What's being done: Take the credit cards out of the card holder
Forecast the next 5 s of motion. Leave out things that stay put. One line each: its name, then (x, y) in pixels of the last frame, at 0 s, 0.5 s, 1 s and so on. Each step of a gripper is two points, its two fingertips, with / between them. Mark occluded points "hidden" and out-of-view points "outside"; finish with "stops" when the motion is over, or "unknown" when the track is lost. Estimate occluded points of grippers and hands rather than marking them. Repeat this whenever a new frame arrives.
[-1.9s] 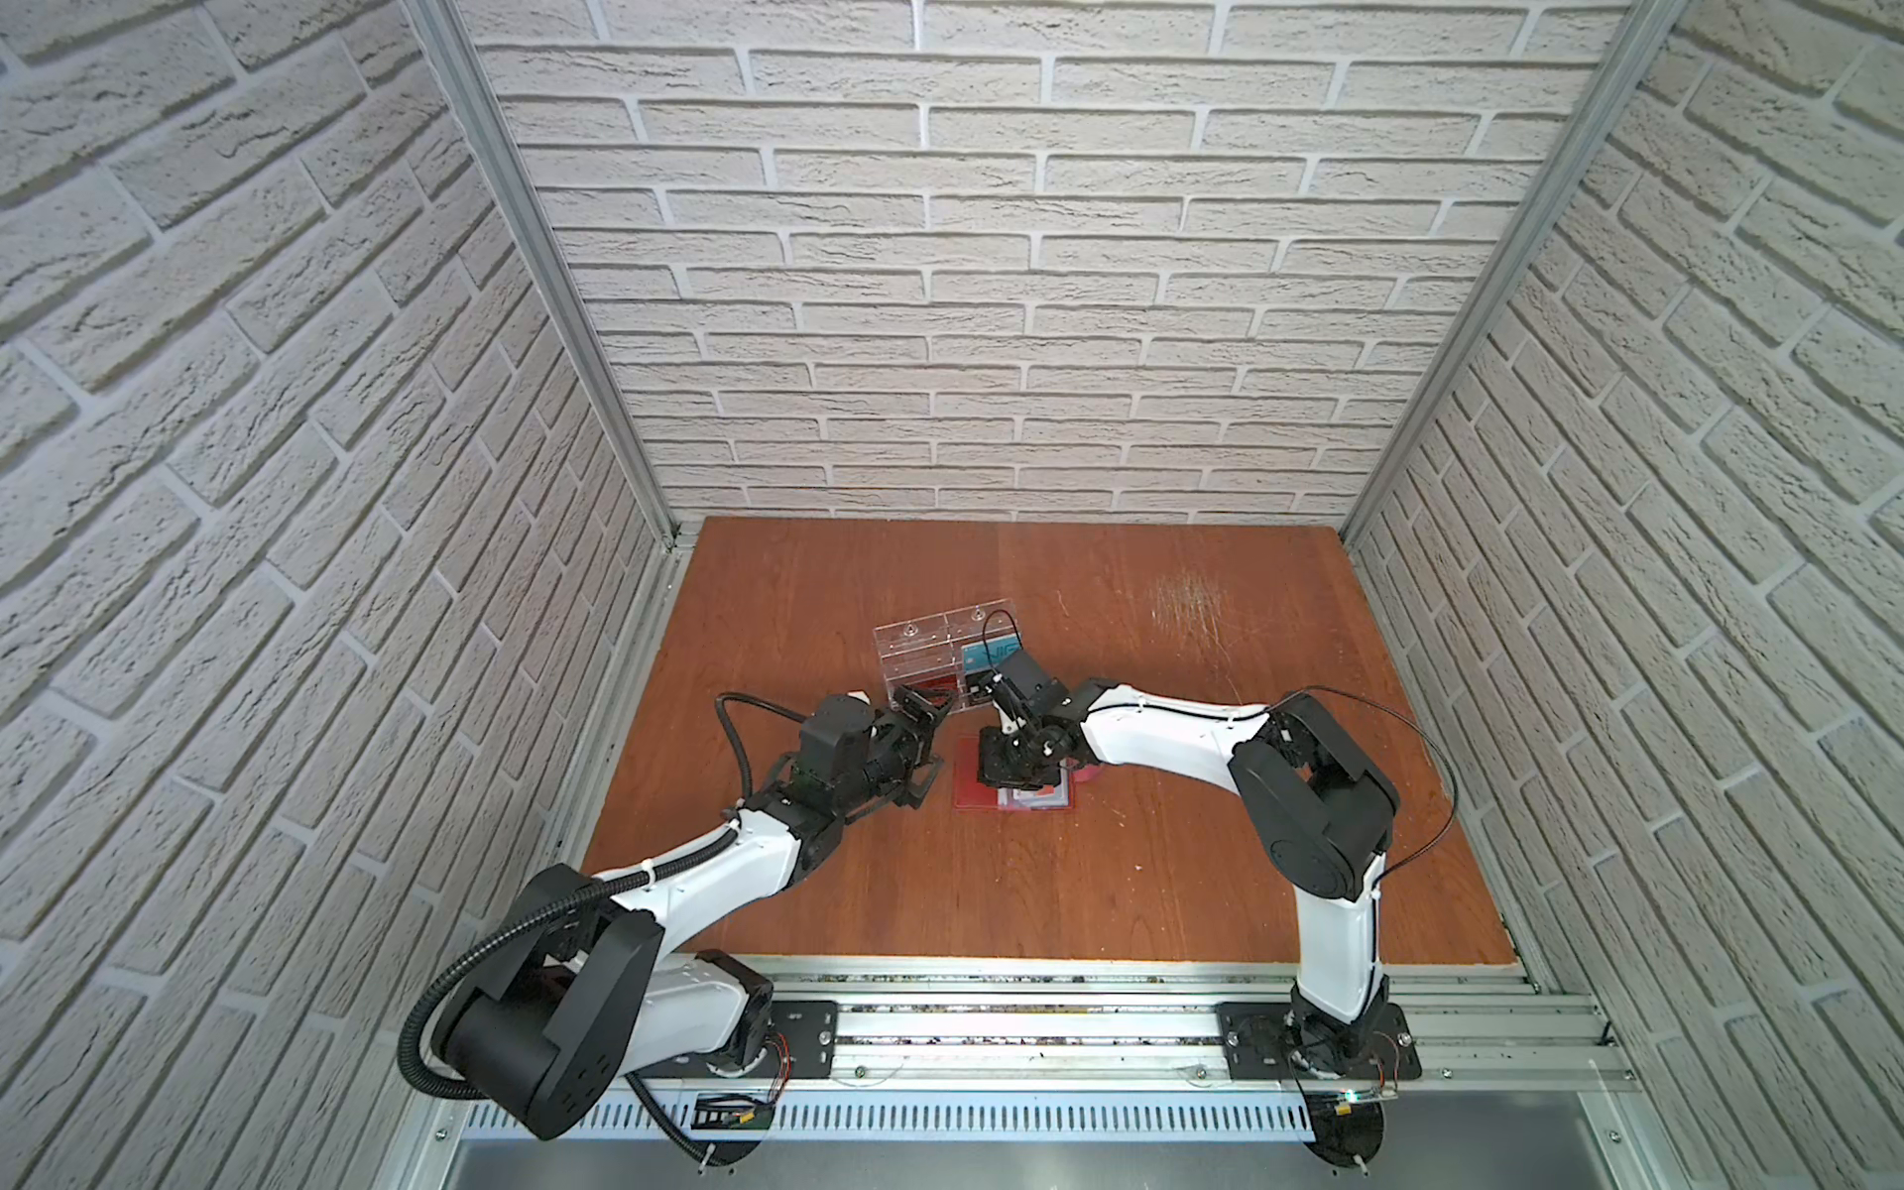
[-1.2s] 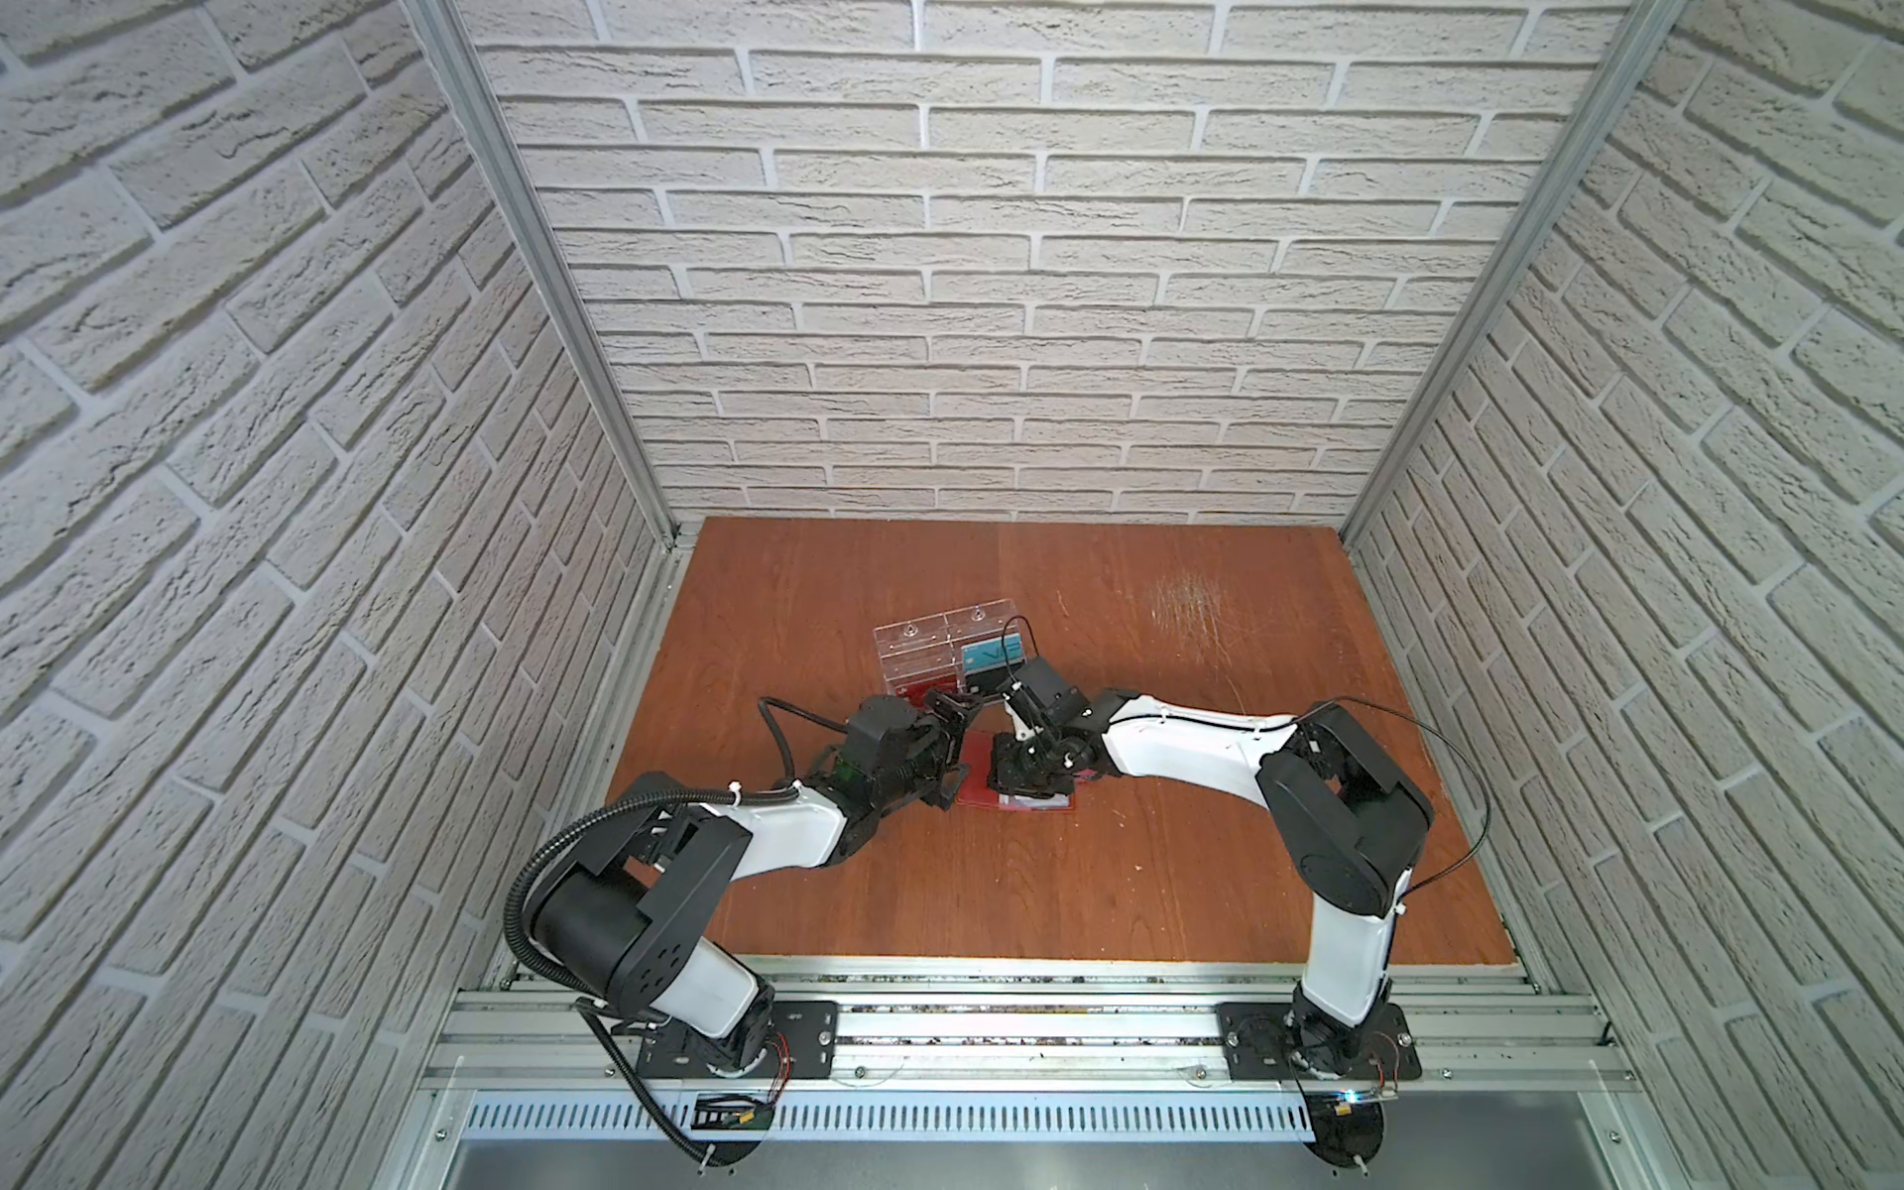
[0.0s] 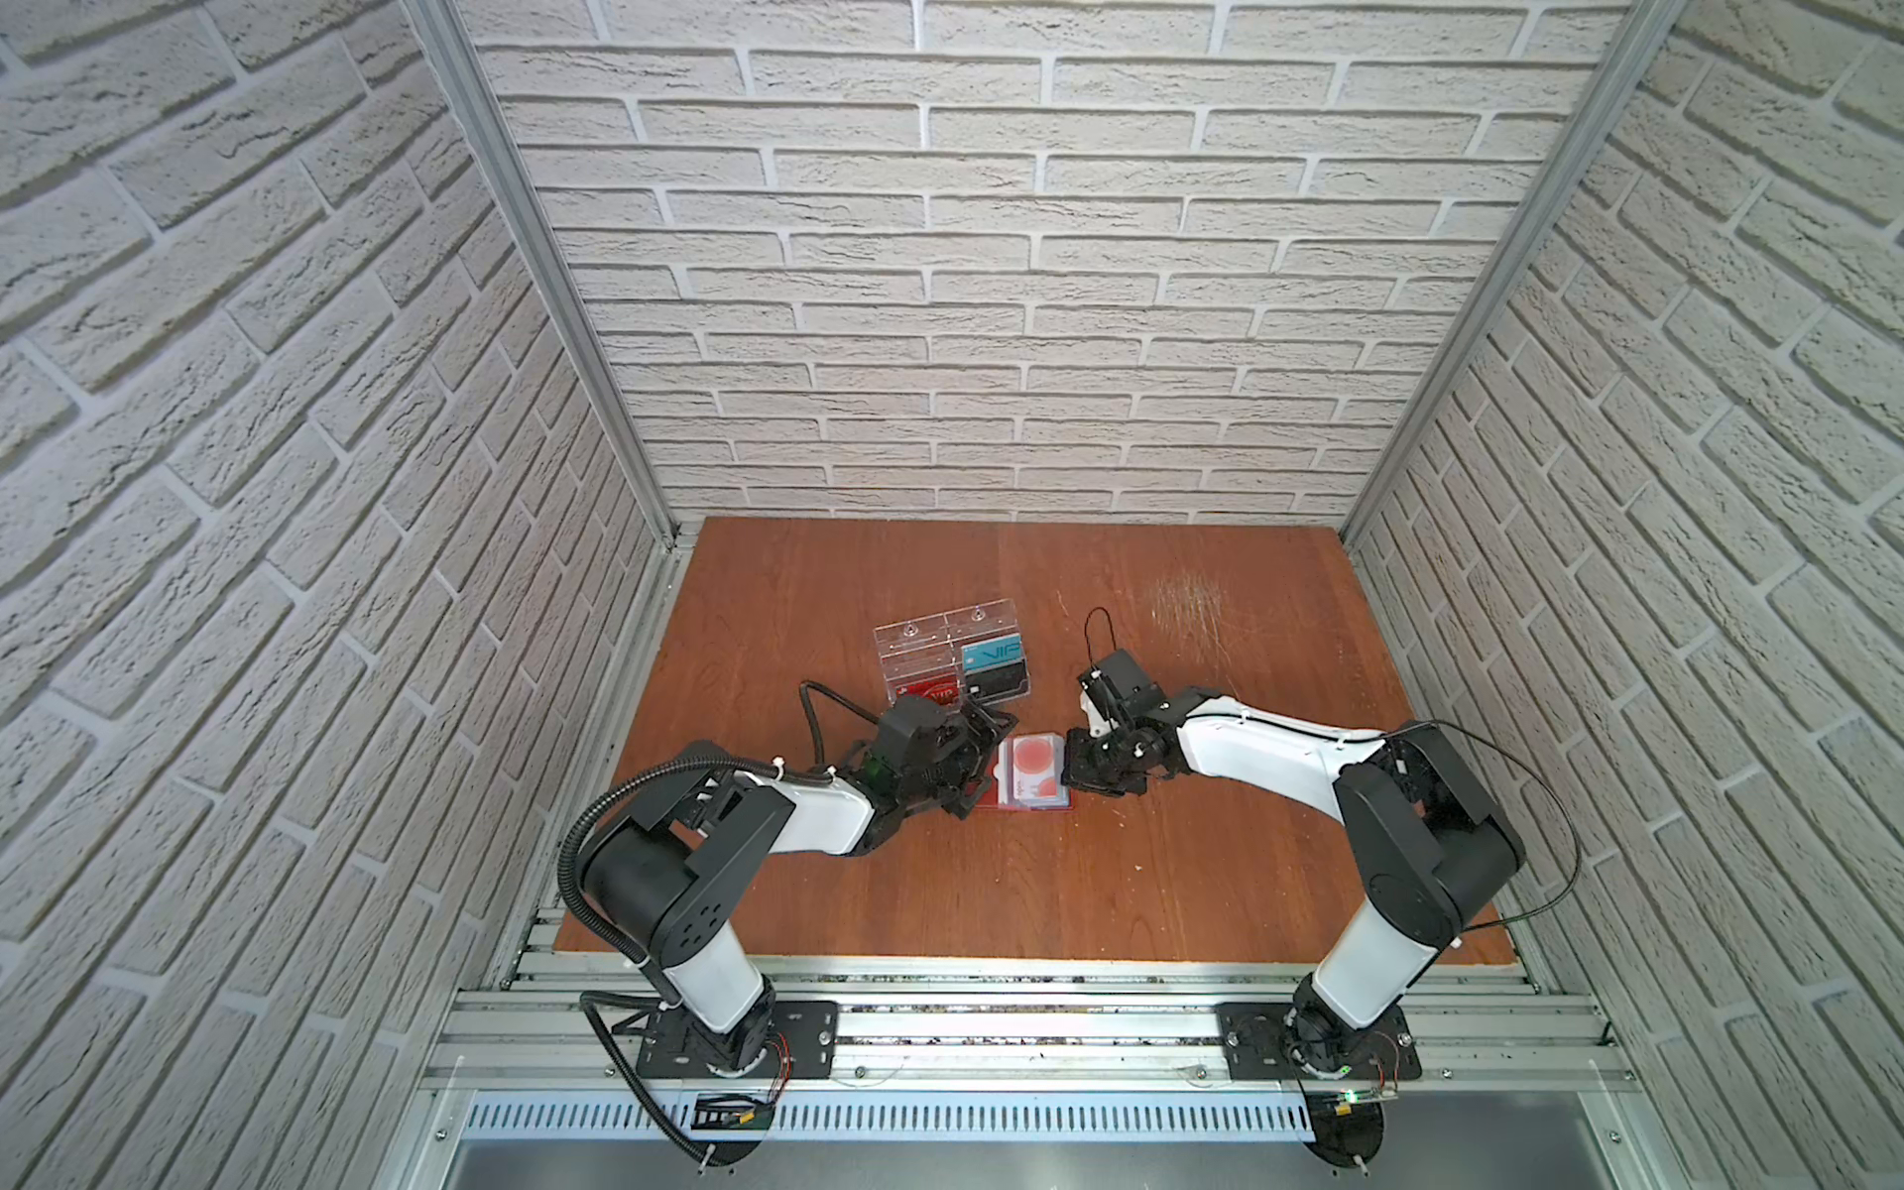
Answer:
robot's left gripper: (990, 776)/(1015, 721) (1000, 779)/(1032, 736) (1007, 779)/(1040, 737) (1019, 770)/(1052, 728) (1036, 755)/(1070, 713) (1045, 754)/(1079, 711) (1024, 765)/(1058, 720) stops
robot's right gripper: (1063, 780)/(1076, 783) (1060, 776)/(1070, 778) (1064, 767)/(1079, 770) (1066, 771)/(1086, 776) (1080, 769)/(1103, 776) (1086, 762)/(1113, 771) (1071, 755)/(1095, 763) (1069, 756)/(1085, 761) stops

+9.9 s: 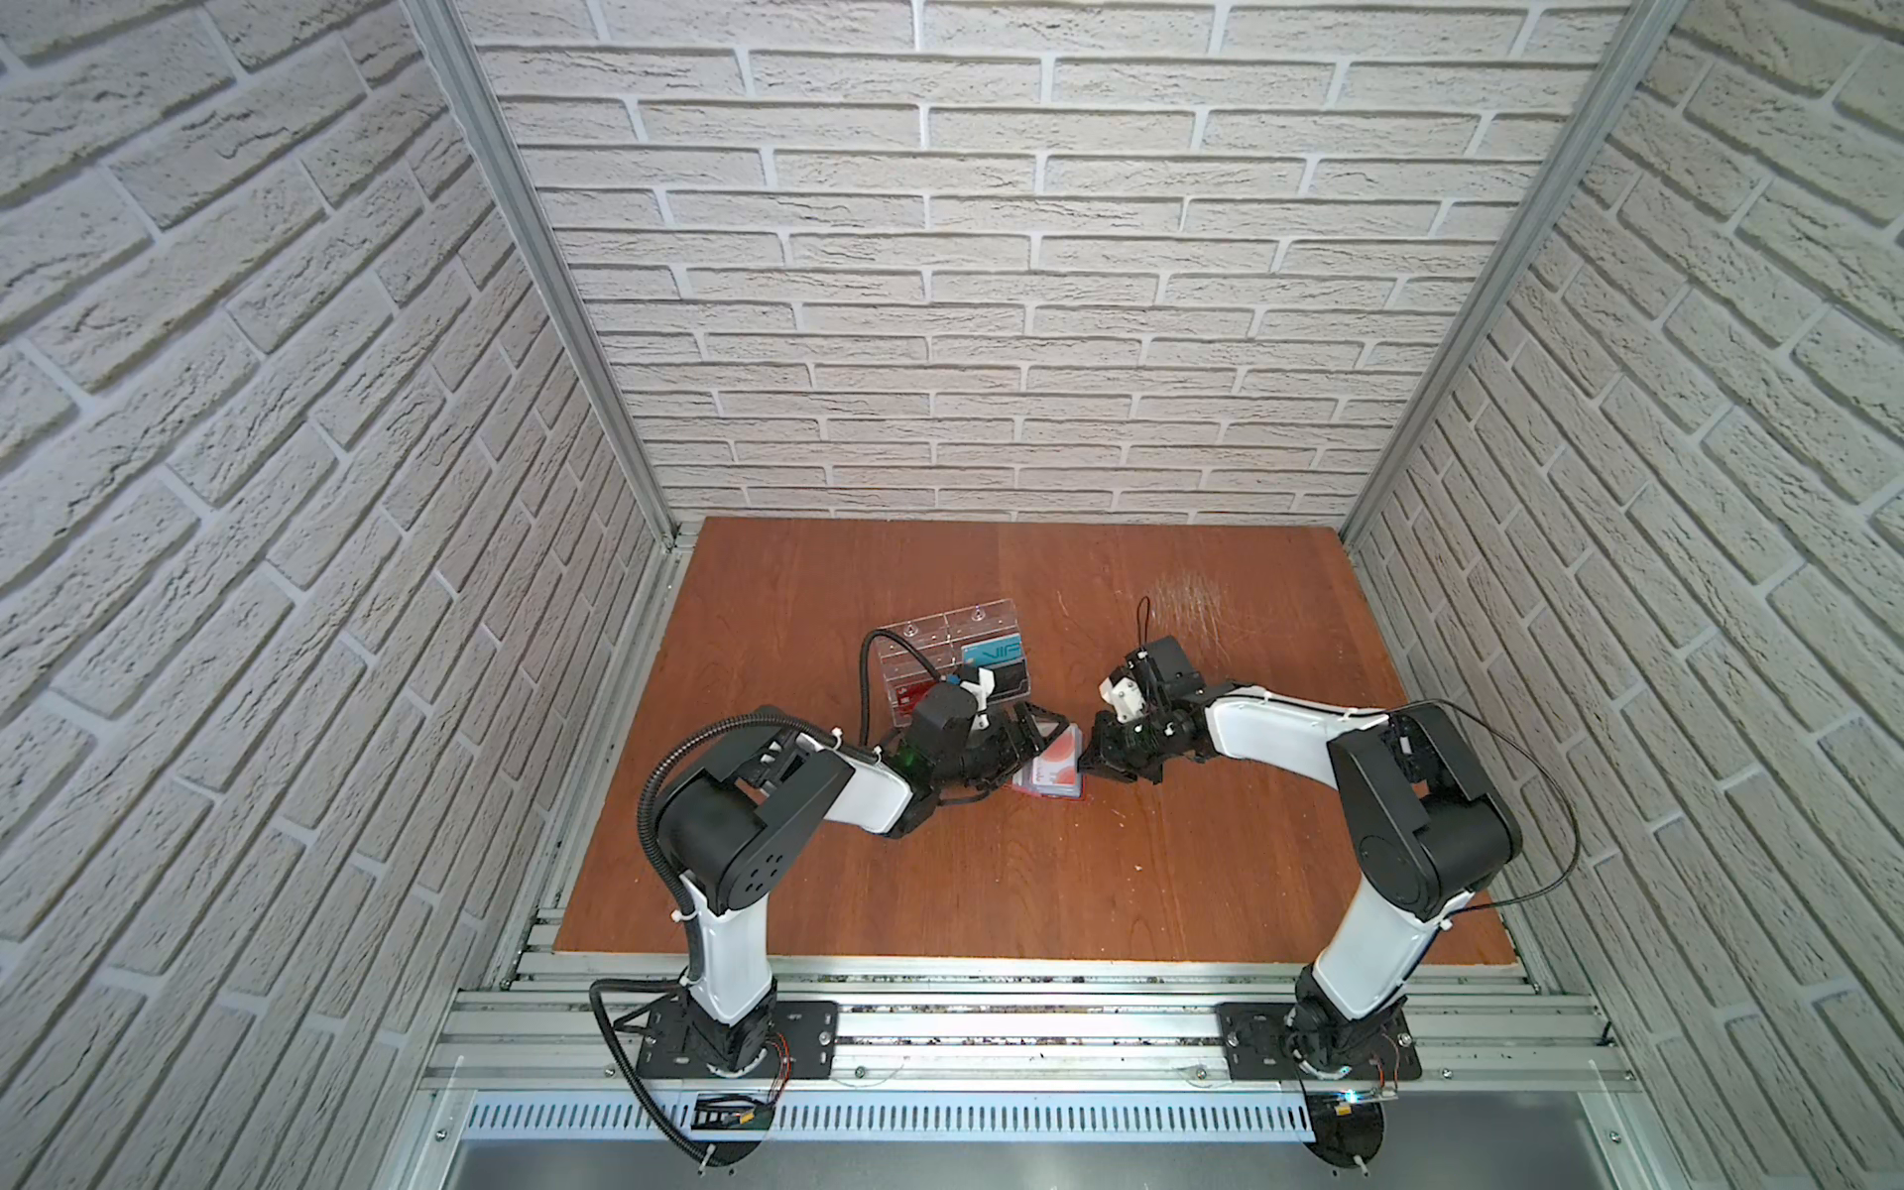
robot's left gripper: (1036, 753)/(1068, 725) (1036, 754)/(1068, 726) (1039, 752)/(1069, 726) (1041, 749)/(1070, 724) (1043, 749)/(1071, 725) (1046, 749)/(1073, 726) (1050, 749)/(1074, 731) (1055, 753)/(1079, 738) (1057, 778)/(1082, 763) stops

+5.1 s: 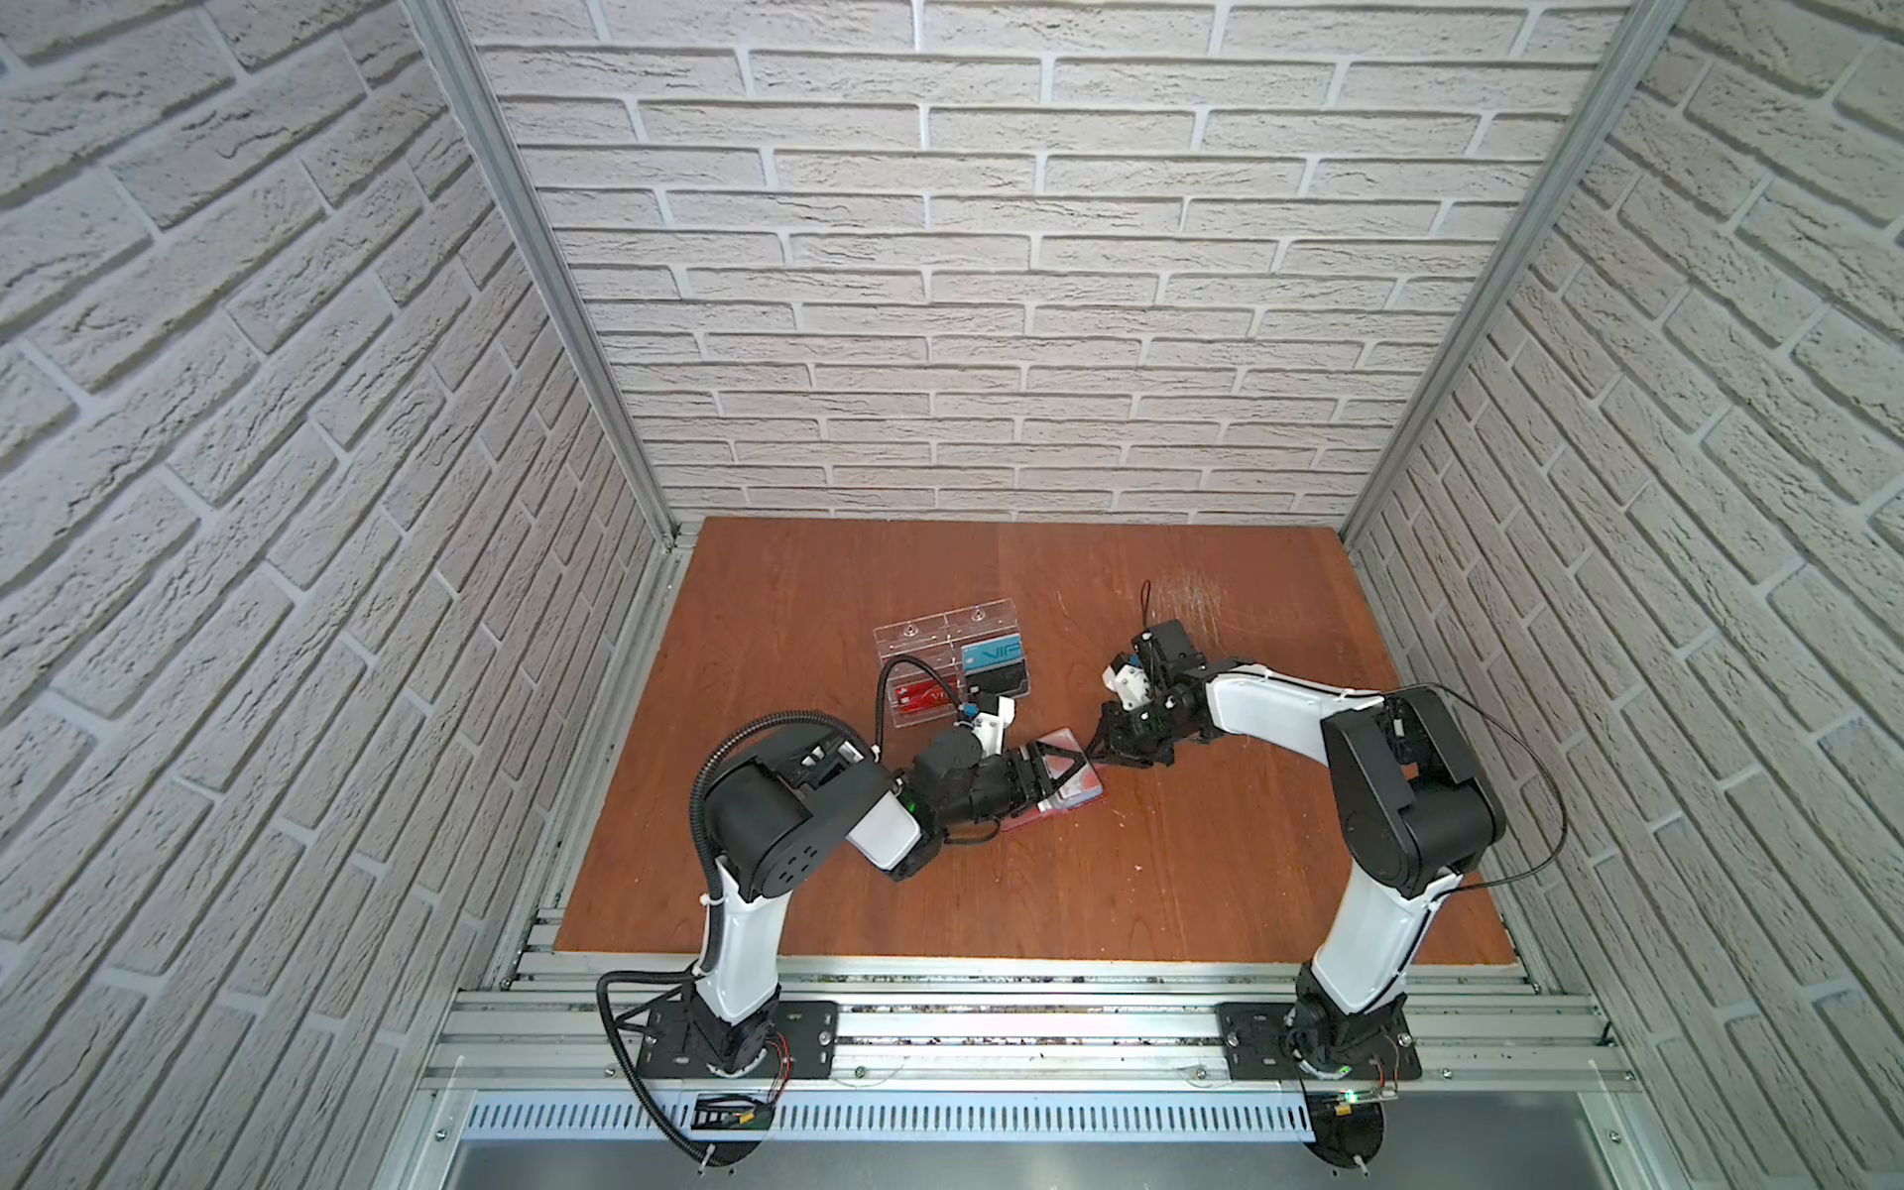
white and red credit card: (1062, 768) (1059, 762) (1055, 758) (1053, 756) (1048, 756) (1038, 756) (1032, 757) stops
robot's left gripper: (1060, 776)/(1084, 761) (1055, 768)/(1079, 750) (1054, 764)/(1077, 745) (1054, 759)/(1077, 740) (1058, 752)/(1080, 732) (1042, 754)/(1061, 733) (1031, 756)/(1050, 734) (1020, 757)/(1038, 735) (1019, 758)/(1037, 742) (1018, 760)/(1031, 750) (1015, 764)/(1020, 761)

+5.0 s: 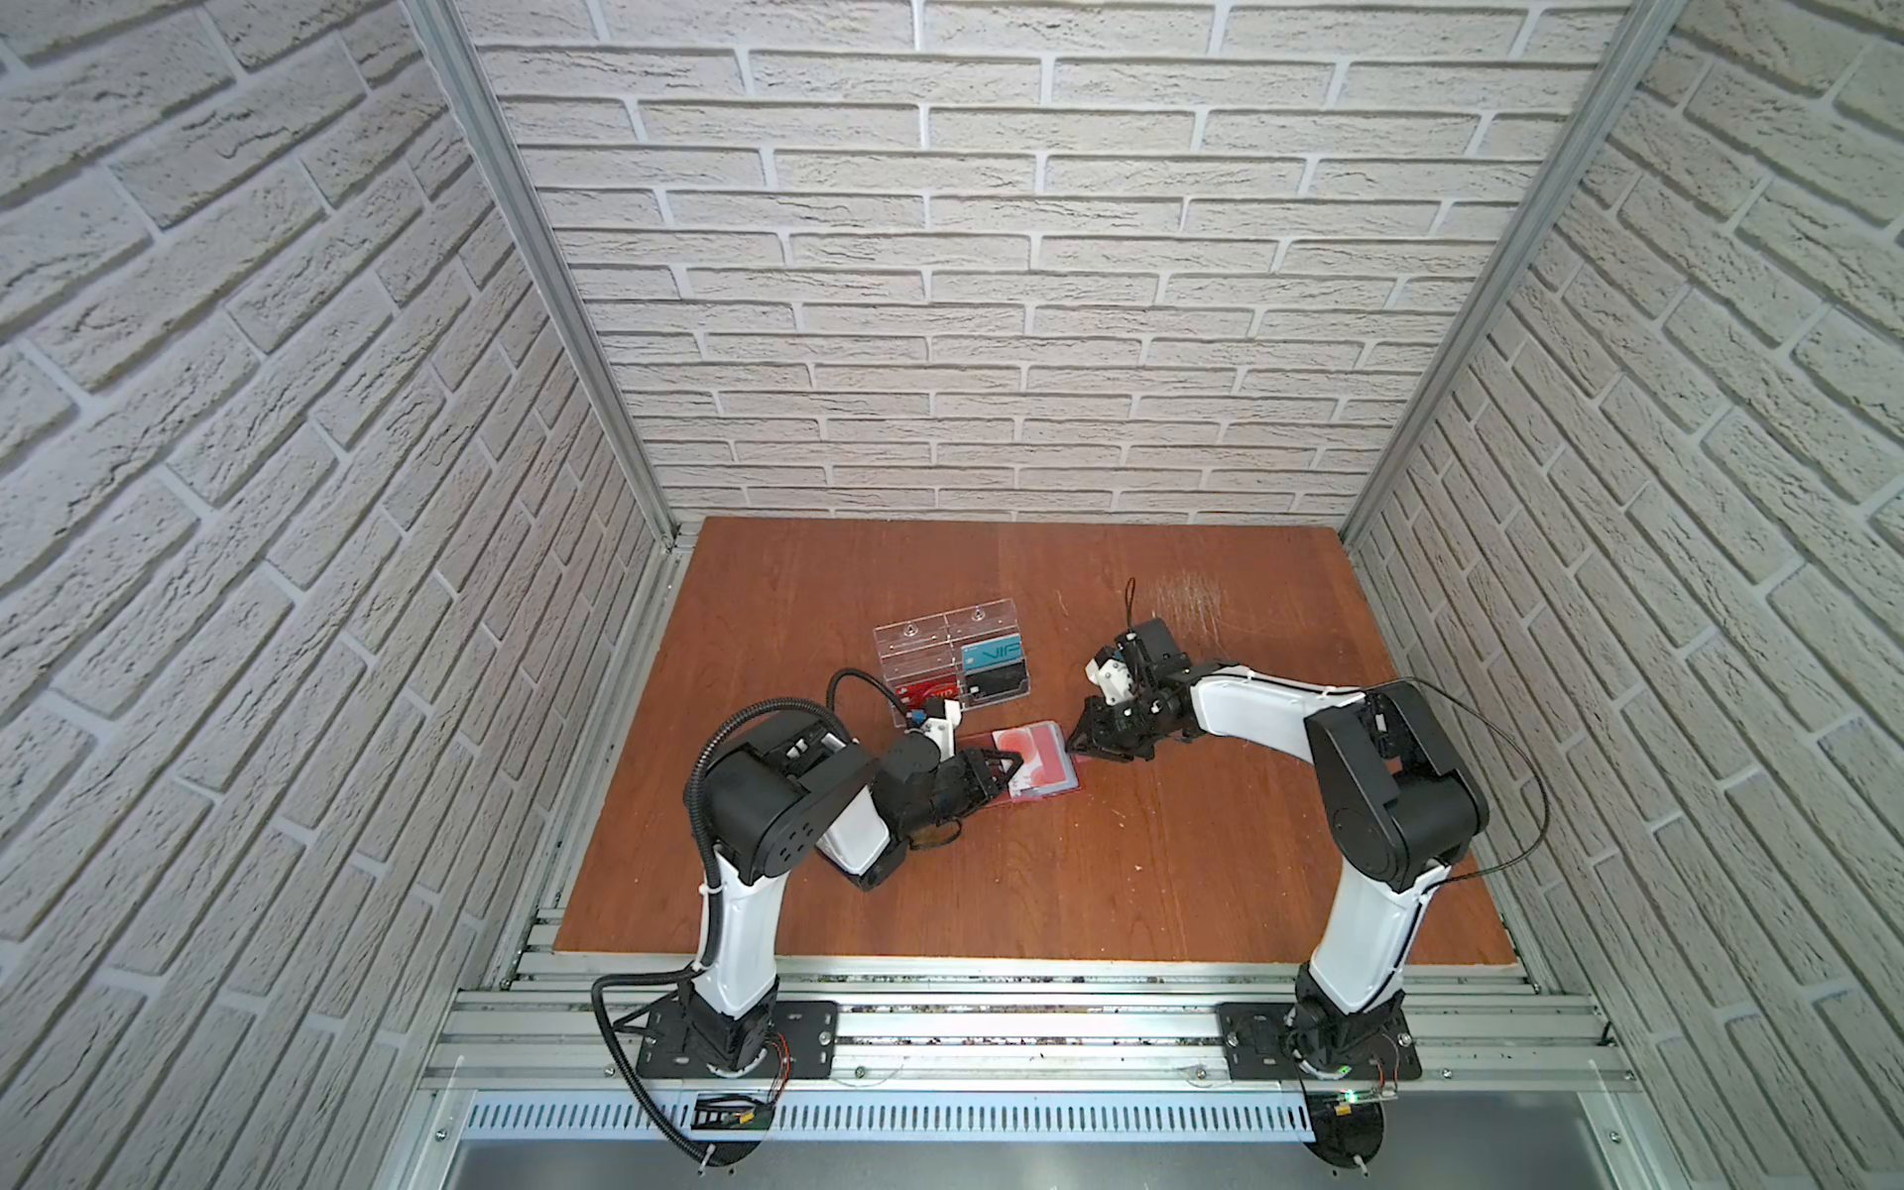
white and red credit card: (1017, 759) (1017, 759) (992, 713) (966, 667) (940, 622) (919, 616) (922, 589) (925, 613) stops
robot's left gripper: (1015, 763)/(1021, 760) (1016, 764)/(1017, 763) (1010, 763)/(1011, 762) (1004, 727)/(1006, 727) (930, 640)/(932, 641) (900, 631)/(901, 632) (909, 596)/(910, 597) (909, 617)/(909, 618) stops
robot's right gripper: (1066, 749)/(1077, 752) (1065, 749)/(1078, 752) (1069, 756)/(1084, 760) (1067, 751)/(1095, 757) (1050, 704)/(1101, 712) (1038, 671)/(1087, 675) (1026, 672)/(1075, 678) (1022, 666)/(1071, 672) stops

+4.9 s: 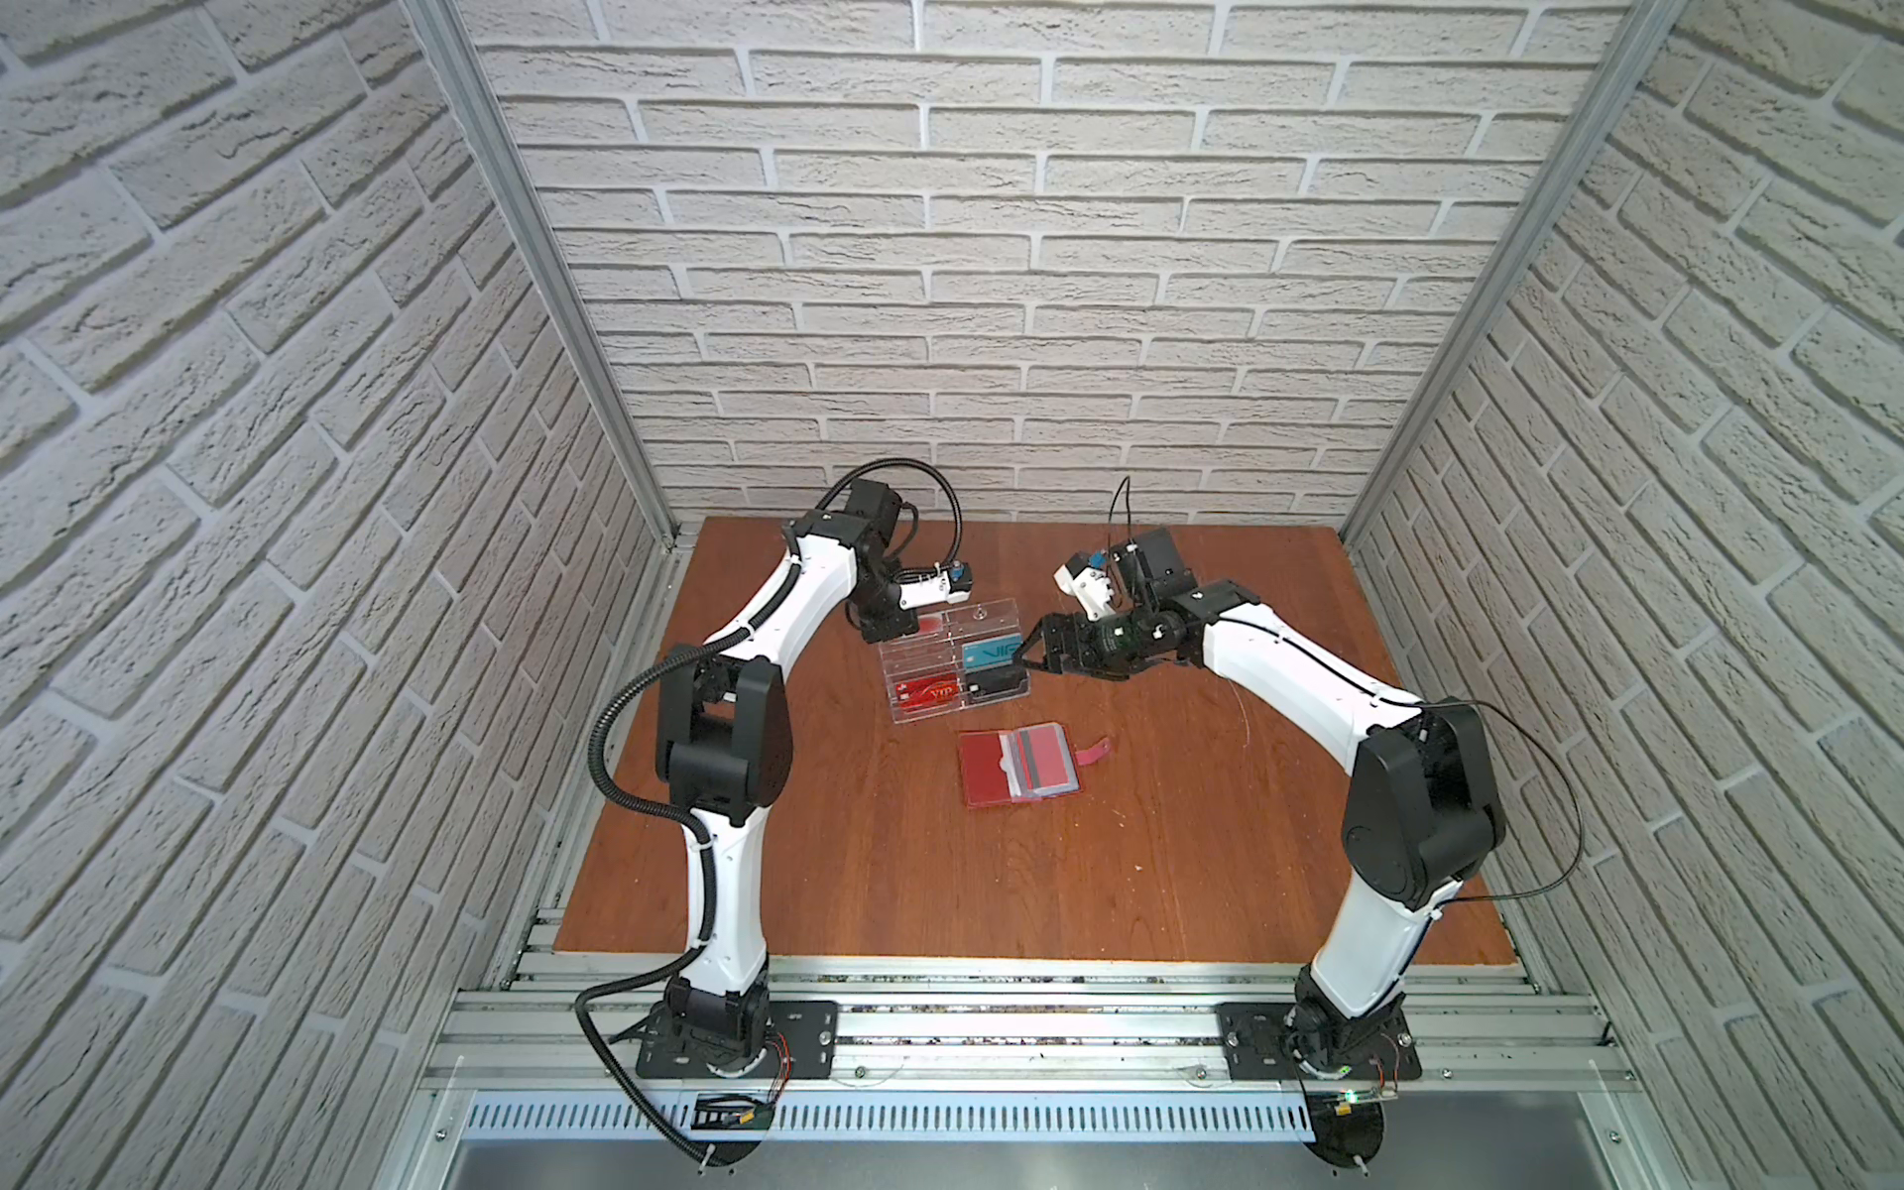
robot's left gripper: (911, 624)/(911, 625) (914, 622)/(916, 628) (911, 620)/(913, 629) (910, 609)/(912, 619) (882, 552)/(917, 609) (824, 597)/(894, 616) (799, 663)/(859, 634) (791, 680)/(846, 647) (812, 679)/(867, 649) (838, 679)/(904, 666) (912, 671)/(983, 690)
robot's right gripper: (1015, 660)/(1062, 666) (1015, 660)/(1062, 667) (1015, 661)/(1062, 668) (1015, 663)/(1062, 671) (1017, 660)/(1070, 662) (961, 631)/(1019, 610) (932, 642)/(990, 608) (927, 626)/(986, 595) (916, 603)/(978, 576) (917, 606)/(979, 582) (1040, 587)/(1112, 582)

